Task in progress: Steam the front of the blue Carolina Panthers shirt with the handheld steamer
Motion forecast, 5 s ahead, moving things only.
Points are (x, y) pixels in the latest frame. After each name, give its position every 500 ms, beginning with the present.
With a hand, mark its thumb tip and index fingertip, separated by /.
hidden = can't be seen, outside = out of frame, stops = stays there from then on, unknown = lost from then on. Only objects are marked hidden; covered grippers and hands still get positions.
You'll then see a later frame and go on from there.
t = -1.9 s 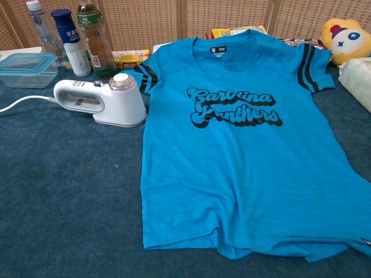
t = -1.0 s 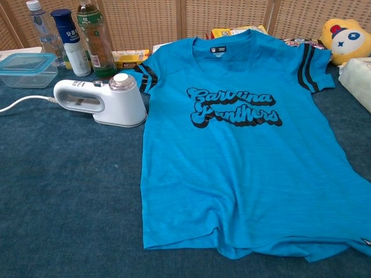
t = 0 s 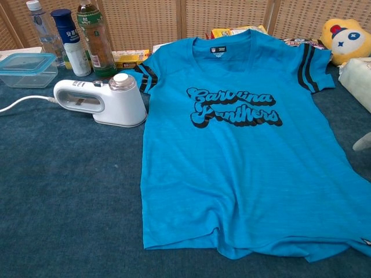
left robot hand: outside outside outside outside outside outside outside outside outside (20, 89)/(42, 57) (61, 97)/(82, 68)
right robot hand: (370, 188)/(354, 148) (370, 203)/(359, 162) (370, 209)/(352, 167) (370, 207)/(337, 166) (370, 202)/(326, 166) (355, 190)/(328, 174) (347, 185)/(332, 183) (344, 177)/(329, 174) (345, 179)/(330, 177) (342, 172)/(326, 170) (344, 165)/(328, 162)

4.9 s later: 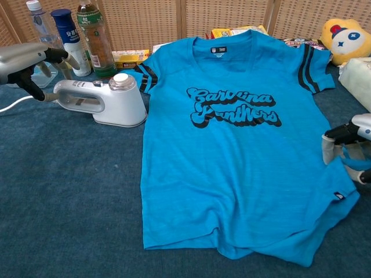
white handheld steamer: (104, 101) (104, 101) (104, 101) (112, 104) (110, 101) (118, 112) (138, 125) (168, 138) (195, 148) (181, 137) (163, 118)
left robot hand: (57, 96)/(78, 67) (74, 98)/(97, 71) (92, 100)/(114, 76) (101, 105)/(115, 86) (94, 100)/(109, 82) (103, 107)/(120, 90) (124, 118)/(142, 101) (153, 130)/(170, 113) (178, 140)/(197, 122) (165, 129)/(183, 112) (148, 112)/(163, 96)
right robot hand: (343, 166)/(327, 163) (347, 161)/(331, 159) (350, 157)/(334, 155) (350, 153)/(334, 151) (347, 151)/(332, 149) (350, 150)/(334, 149) (352, 147)/(336, 145) (357, 144)/(340, 142) (363, 140)/(346, 138) (361, 141)/(344, 139) (360, 141)/(344, 140)

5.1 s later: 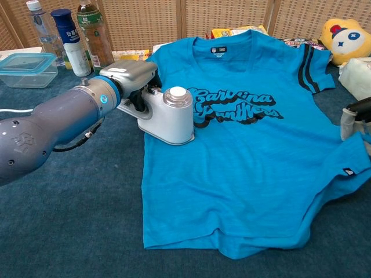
white handheld steamer: (159, 114) (194, 130) (196, 158) (188, 167) (171, 142) (175, 120) (192, 117) (205, 122) (194, 115) (192, 112) (213, 130)
left robot hand: (145, 109)/(158, 92) (177, 123)/(194, 105) (176, 147)/(197, 130) (168, 155)/(190, 137) (154, 131)/(173, 114) (160, 113)/(173, 96) (176, 114)/(189, 96) (189, 119)/(201, 101) (178, 112)/(191, 93) (177, 110)/(188, 91) (196, 126)/(209, 107)
right robot hand: (360, 141)/(344, 140) (368, 137)/(351, 136) (367, 137)/(350, 134) (366, 136)/(348, 134) (367, 136)/(350, 134) (370, 135)/(357, 133) (370, 138)/(357, 136) (362, 145)/(349, 142) (357, 149)/(344, 145) stops

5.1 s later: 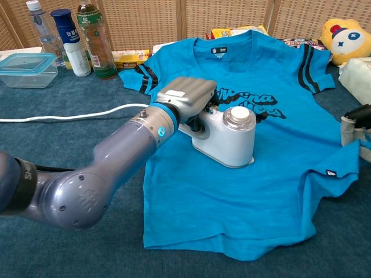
white handheld steamer: (217, 134) (177, 131) (124, 105) (89, 87) (87, 93) (103, 98) (109, 99) stops
left robot hand: (200, 129)/(214, 110) (161, 125)/(176, 107) (109, 100)/(123, 80) (73, 84)/(86, 64) (72, 91)/(81, 72) (88, 98)/(97, 79) (95, 99)/(106, 79) (97, 102)/(115, 72) (94, 99)/(108, 53) (96, 96)/(107, 46) (37, 98)/(50, 37)
right robot hand: (358, 149)/(345, 145) (353, 151)/(341, 147) (353, 153)/(342, 149) (355, 162)/(338, 149) (362, 168)/(331, 134) (370, 160)/(334, 116) (370, 151)/(345, 101) (370, 150)/(348, 98) (370, 148)/(347, 96) (370, 147)/(349, 94) outside

